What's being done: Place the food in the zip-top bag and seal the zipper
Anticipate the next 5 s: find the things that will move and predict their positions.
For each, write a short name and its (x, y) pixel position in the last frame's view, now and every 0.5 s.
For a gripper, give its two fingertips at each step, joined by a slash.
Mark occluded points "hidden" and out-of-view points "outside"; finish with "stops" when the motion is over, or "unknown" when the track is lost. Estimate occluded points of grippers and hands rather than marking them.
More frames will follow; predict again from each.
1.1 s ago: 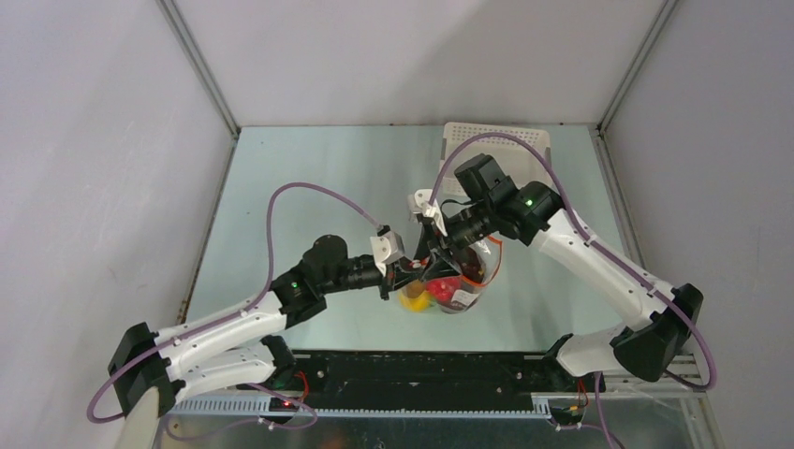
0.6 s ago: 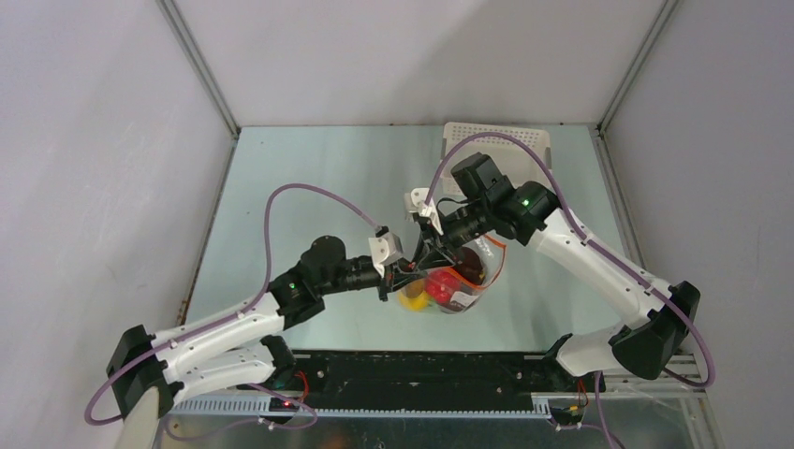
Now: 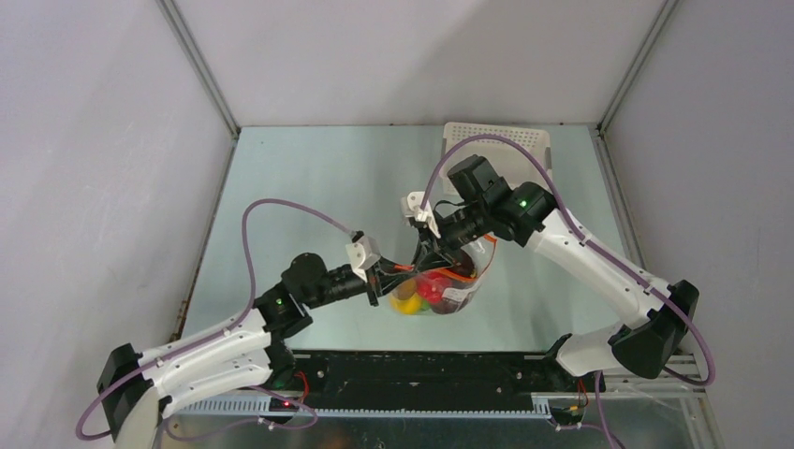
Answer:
clear zip-top bag of toy food: (444, 282) (432, 283) (422, 283) (417, 279) (412, 276) (411, 272) (410, 270) (412, 268) (413, 264) (413, 251) (395, 248)
left gripper: (409, 268)/(409, 273) (402, 266)/(402, 271) (392, 262)/(392, 267) (383, 259)/(383, 264) (375, 257)/(375, 262) (369, 258)/(369, 263) (361, 259)/(361, 264) (362, 260)/(362, 264) (363, 257)/(363, 261) (364, 248)/(366, 253) (350, 240)/(353, 245)
right gripper: (416, 267)/(421, 270) (424, 260)/(429, 263) (434, 254)/(439, 256) (441, 249)/(446, 251) (449, 243)/(454, 246) (448, 243)/(453, 246) (457, 237)/(462, 240) (466, 232)/(471, 235) (470, 225)/(474, 228) (468, 209)/(472, 214) (451, 215)/(455, 220)

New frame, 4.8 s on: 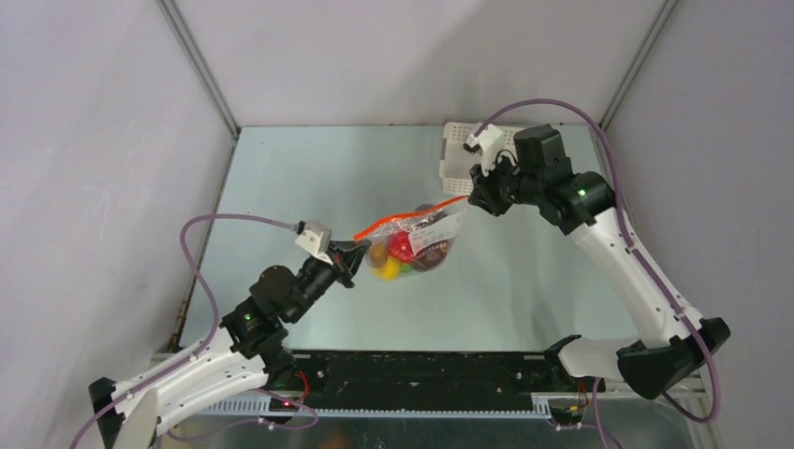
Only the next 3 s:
clear zip-top bag of toy food: (413, 241) (365, 261) (346, 252) (351, 237) stops
left gripper: (367, 242)/(370, 247) (321, 237)/(325, 241) (299, 221)/(303, 225) (297, 194)/(310, 206) (273, 179)/(307, 206) (260, 226)/(299, 233) (263, 232)/(300, 244)
right gripper: (469, 197)/(473, 202) (421, 244)/(425, 248) (395, 213)/(399, 215) (398, 184)/(405, 187) (419, 181)/(436, 183) (493, 216)/(520, 221) (510, 224)/(535, 233)

